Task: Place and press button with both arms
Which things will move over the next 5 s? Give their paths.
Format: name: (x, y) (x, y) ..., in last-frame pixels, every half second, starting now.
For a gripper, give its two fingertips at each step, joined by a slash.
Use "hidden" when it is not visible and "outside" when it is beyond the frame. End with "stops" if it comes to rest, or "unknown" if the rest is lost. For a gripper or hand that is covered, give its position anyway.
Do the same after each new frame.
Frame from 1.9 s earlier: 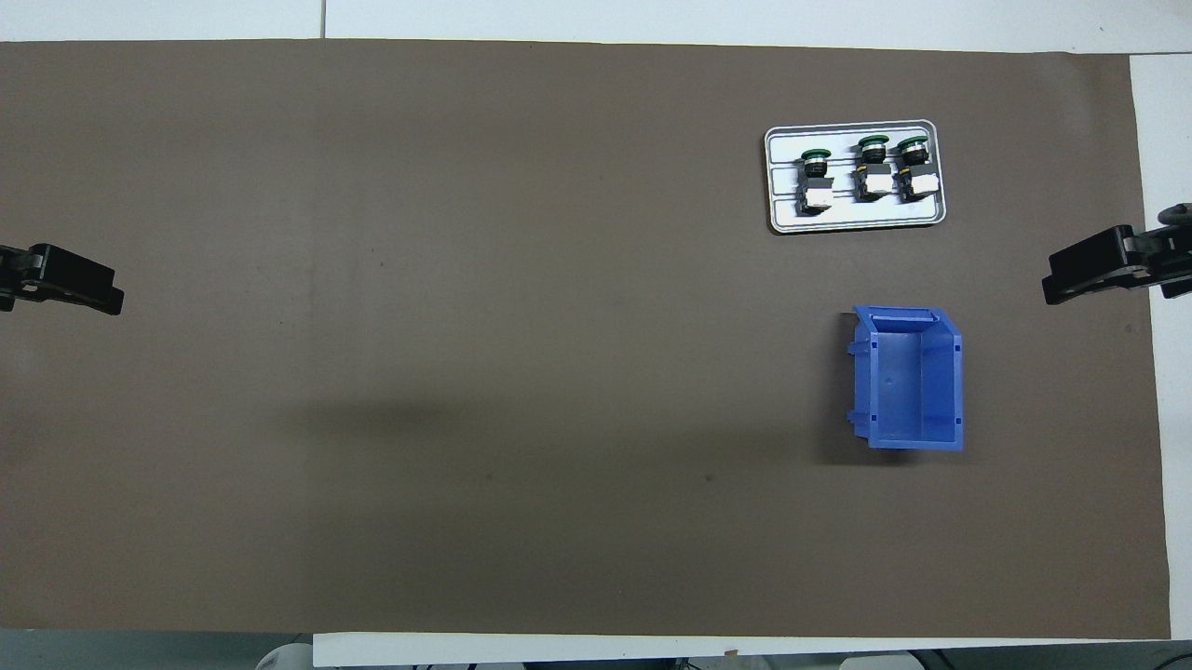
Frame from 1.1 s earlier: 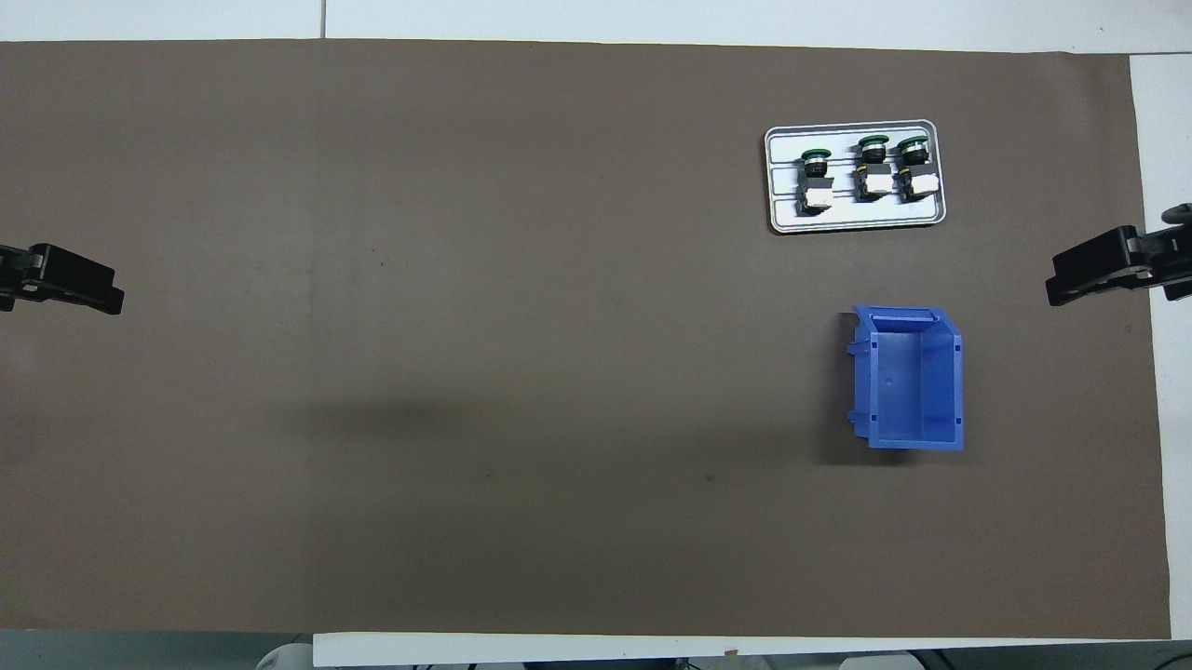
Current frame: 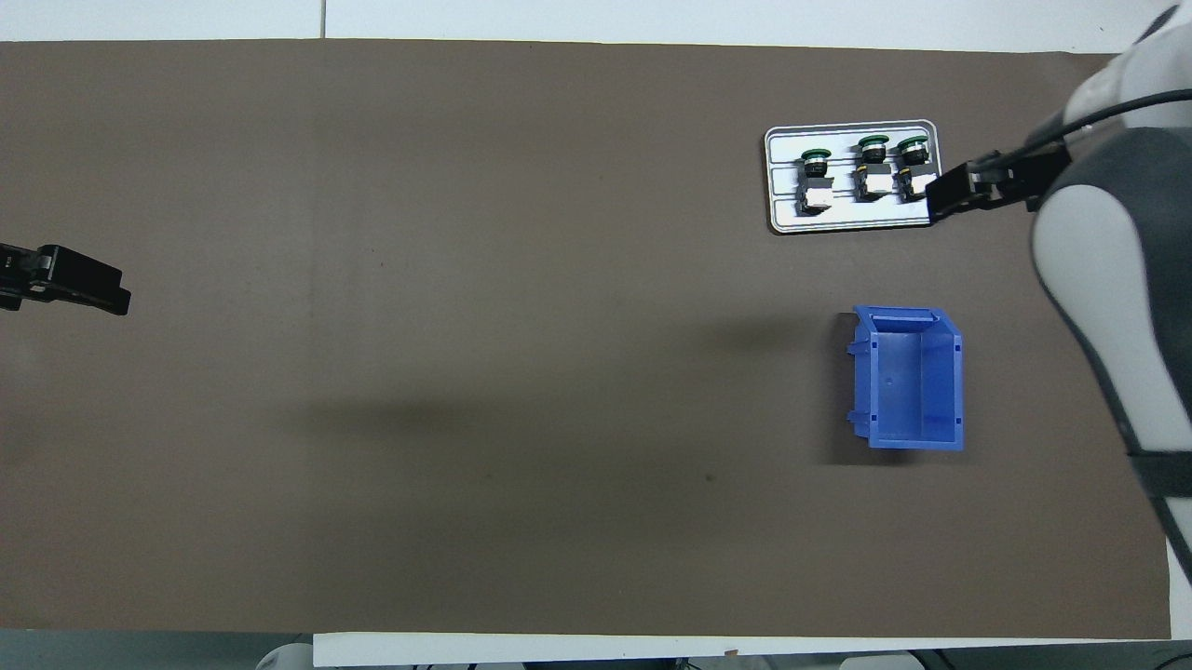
robot's right gripper: (1023, 200)/(932, 211) (885, 178)/(814, 188) (860, 181)/(799, 187) (842, 187)/(789, 193) (829, 192)/(801, 195) (841, 189)/(811, 192) (757, 233)/(724, 230) (654, 292)/(627, 274) (579, 325)/(568, 296) (540, 334)/(538, 305) (529, 345)/(528, 299)

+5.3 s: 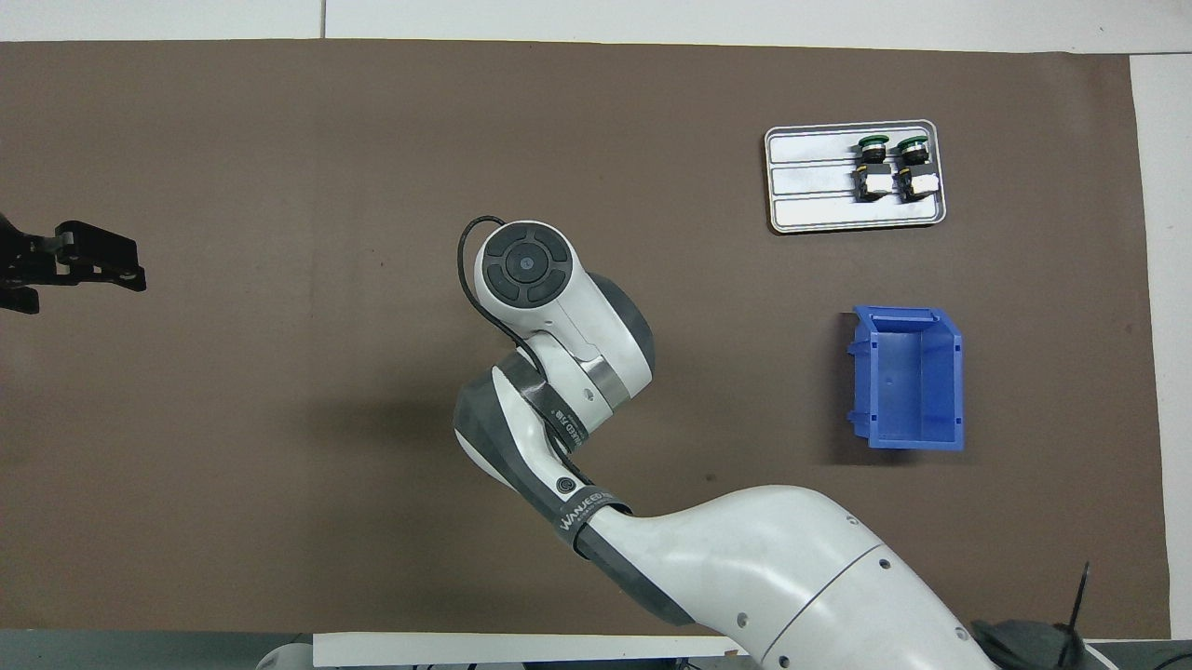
green push button: hidden (542, 331) (542, 331) (542, 331) (542, 331) (542, 331) (542, 331) (541, 323) (539, 304) (541, 291) (553, 294)
robot's left gripper: (131, 279)/(30, 301) (162, 256)/(79, 314) (316, 263)/(262, 332) (457, 272)/(429, 343) (522, 278)/(507, 345) (552, 292)/(542, 356) (554, 303)/(549, 350) (555, 312)/(552, 334) (540, 281)/(539, 304) (551, 280)/(550, 304) (569, 277)/(567, 301)
robot's right gripper: (532, 353)/(523, 289) (625, 314)/(597, 240) (804, 303)/(746, 234) (1068, 297)/(977, 237) (1106, 312)/(1004, 282) (1150, 287)/(1041, 285) outside/(1087, 285) stops

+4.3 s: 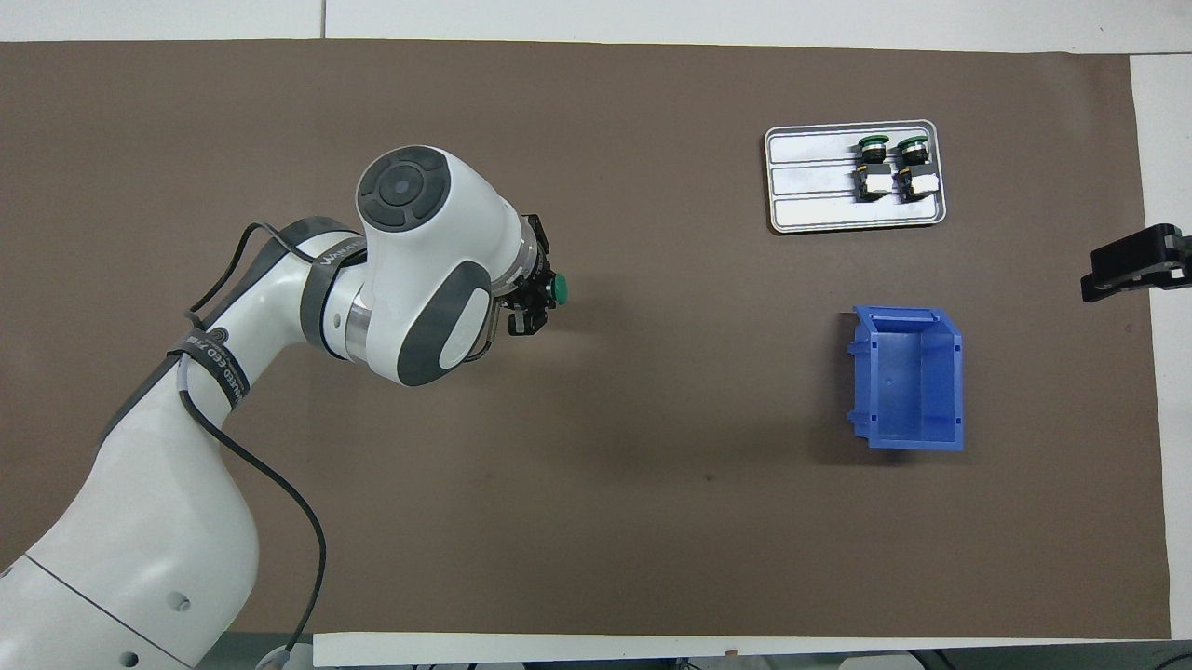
green push button: (536, 290) (548, 293) (560, 296) (539, 290) (541, 300) (543, 311) (543, 320) (542, 330) stops
robot's left gripper: (546, 277)/(546, 300) (560, 278)/(557, 302) (568, 281)/(568, 306) (537, 269)/(540, 293) (549, 284)/(553, 308) (553, 308)/(557, 331) (546, 312)/(549, 335) stops

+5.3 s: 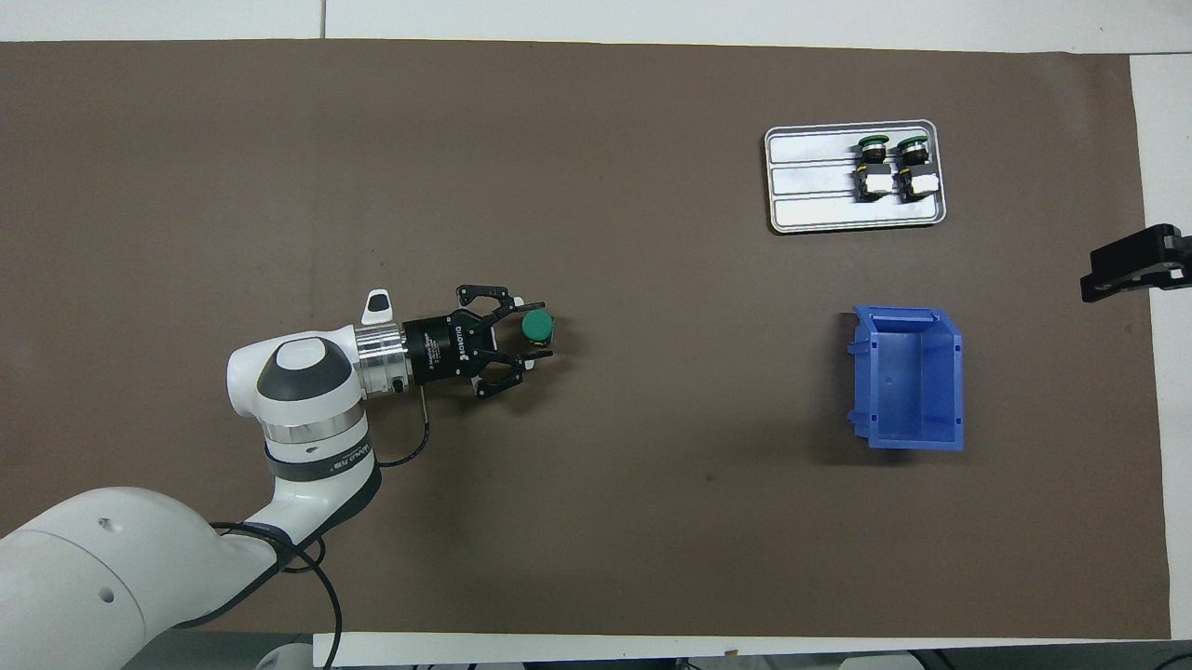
robot's left gripper: (539, 302)/(546, 346) (518, 277)/(533, 343) (512, 271)/(525, 339) (487, 276)/(491, 344) (442, 274)/(427, 336) (399, 284)/(359, 332) (372, 281)/(309, 316) (405, 267)/(342, 300) (448, 285)/(432, 292) (501, 307)/(499, 308) (525, 308)/(524, 309)

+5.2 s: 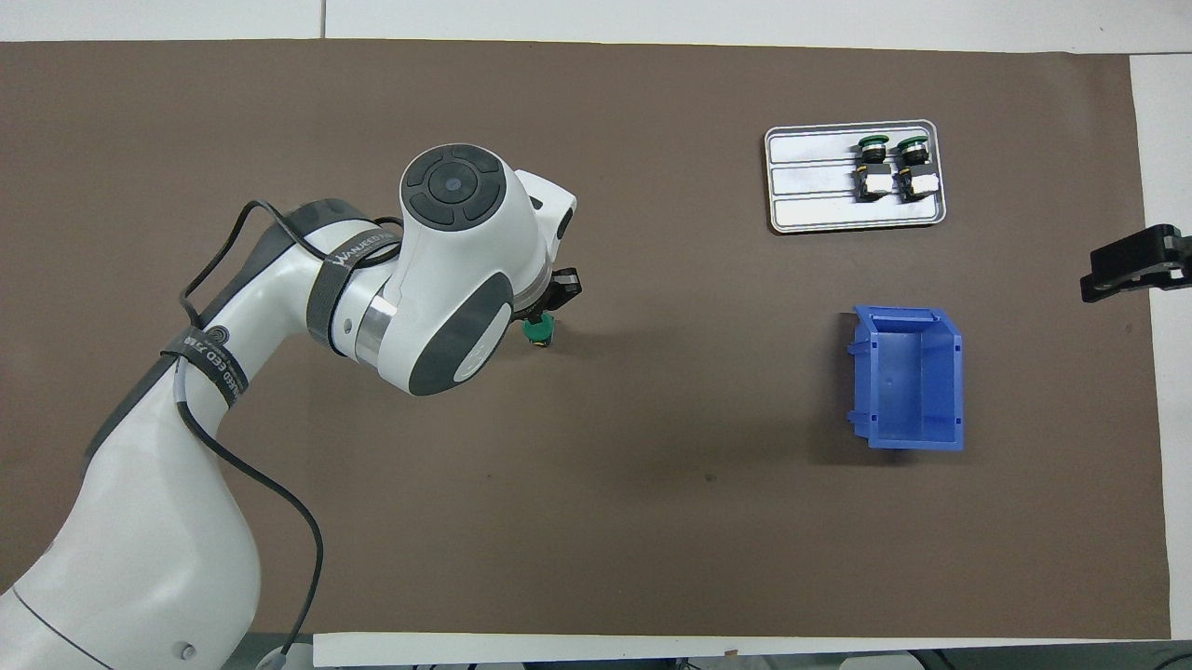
robot's left gripper: (532, 312)/(531, 313) (535, 314)/(535, 315) (538, 315)/(537, 316) (536, 313)/(534, 314) (470, 273)/(453, 279) (336, 221)/(275, 238) (221, 245)/(145, 260) (178, 288)/(87, 303) (147, 285)/(46, 305) (100, 299)/outside (92, 301)/outside
robot's right gripper: outside/(1092, 290) outside/(1092, 290) outside/(1092, 290) outside/(1092, 290) outside/(1092, 290) outside/(1092, 290) outside/(1092, 290) outside/(1092, 290) (1095, 268)/(994, 275) (762, 259)/(665, 256) (571, 275)/(492, 264)

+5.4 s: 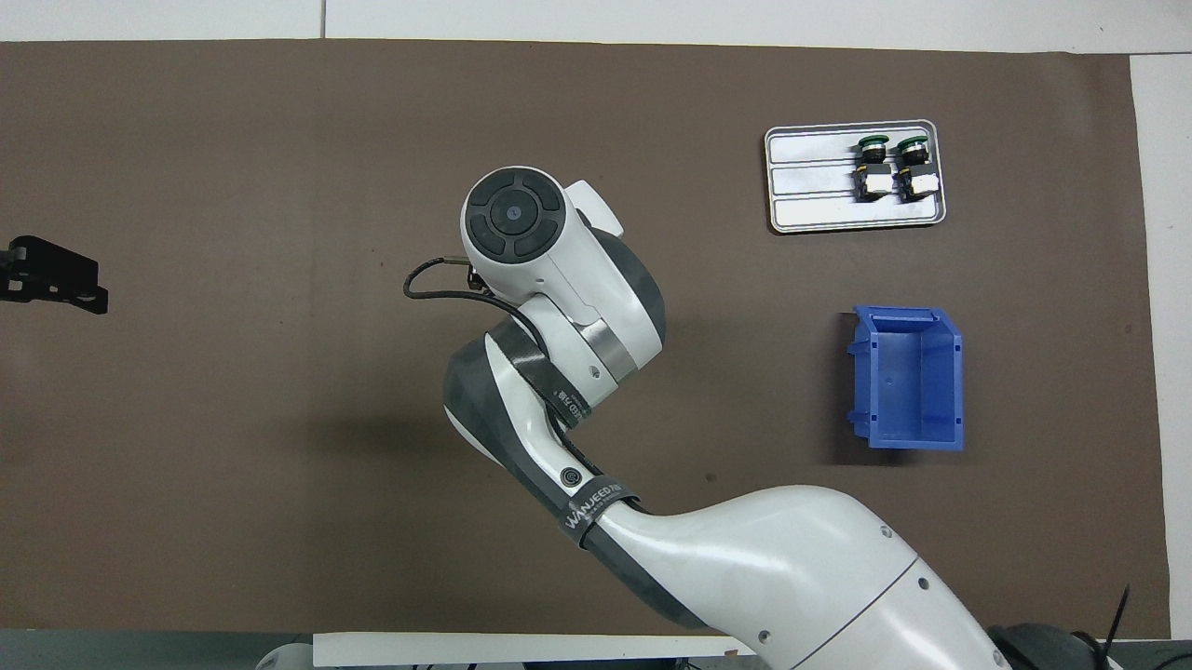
robot's right gripper: (576, 296)/(506, 287) (567, 324)/(500, 318) (555, 329)/(527, 326) (585, 304)/(560, 303) (828, 288)/(800, 290) (925, 329)/(898, 330) (919, 339)/(894, 342) (909, 345)/(885, 349) (913, 352)/(889, 355) (916, 351)/(885, 356) (928, 339)/(893, 345)

